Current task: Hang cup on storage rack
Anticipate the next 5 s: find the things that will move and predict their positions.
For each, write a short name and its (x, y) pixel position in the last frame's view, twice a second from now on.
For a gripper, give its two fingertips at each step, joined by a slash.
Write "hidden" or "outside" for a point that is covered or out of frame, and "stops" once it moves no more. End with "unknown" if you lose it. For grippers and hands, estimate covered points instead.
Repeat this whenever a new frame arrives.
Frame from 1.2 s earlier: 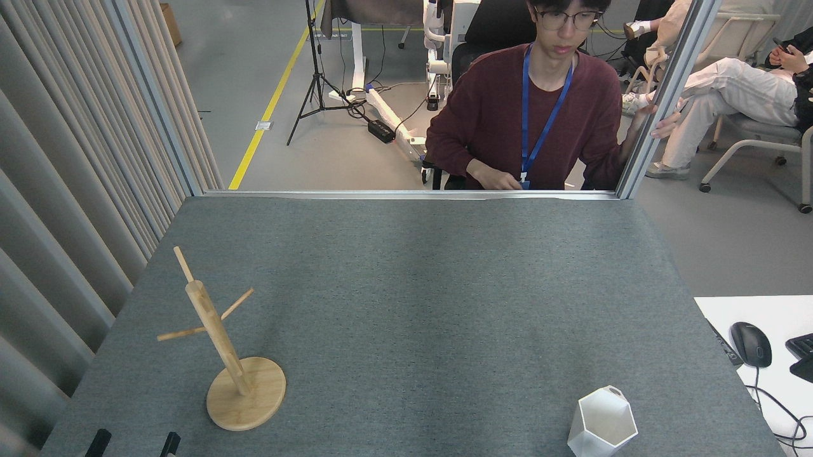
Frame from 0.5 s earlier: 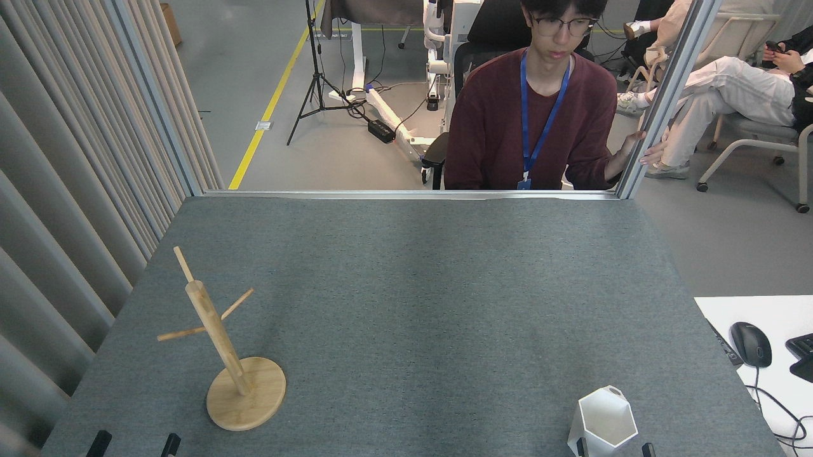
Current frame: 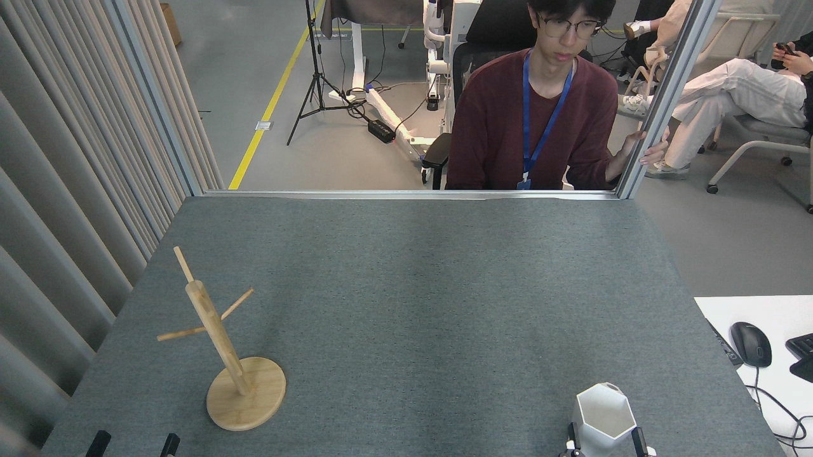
white hexagonal cup: (602, 420) (606, 424) (618, 406) (574, 371) (432, 363) (383, 392) (365, 407) (364, 408) (336, 408) (216, 412) (139, 393)
robot's left gripper: (110, 429)/(173, 431) (108, 429)/(172, 431) (115, 426)/(178, 429) (289, 418)/(338, 455) (352, 401)/(399, 445) (359, 392)/(405, 436) (377, 391)/(399, 411) (380, 389)/(396, 405) (360, 389)/(378, 404) (225, 384)/(246, 392) (135, 364)/(159, 369)
robot's right gripper: (632, 427)/(573, 424) (635, 425)/(576, 422) (621, 409)/(587, 407) (578, 348)/(543, 348) (431, 357)/(394, 369) (396, 381)/(359, 398) (374, 398)/(336, 418) (392, 386)/(325, 420) (581, 369)/(518, 363) outside/(569, 456) outside/(569, 453)

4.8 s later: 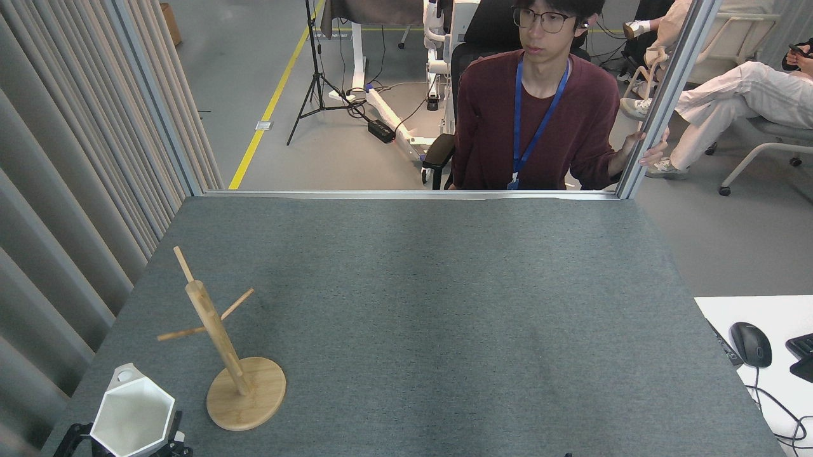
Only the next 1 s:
white hexagonal cup: (133, 415) (147, 362) (183, 362)
robot's left gripper: (149, 392)/(173, 397) (145, 342)/(168, 349) (156, 343)/(216, 366)

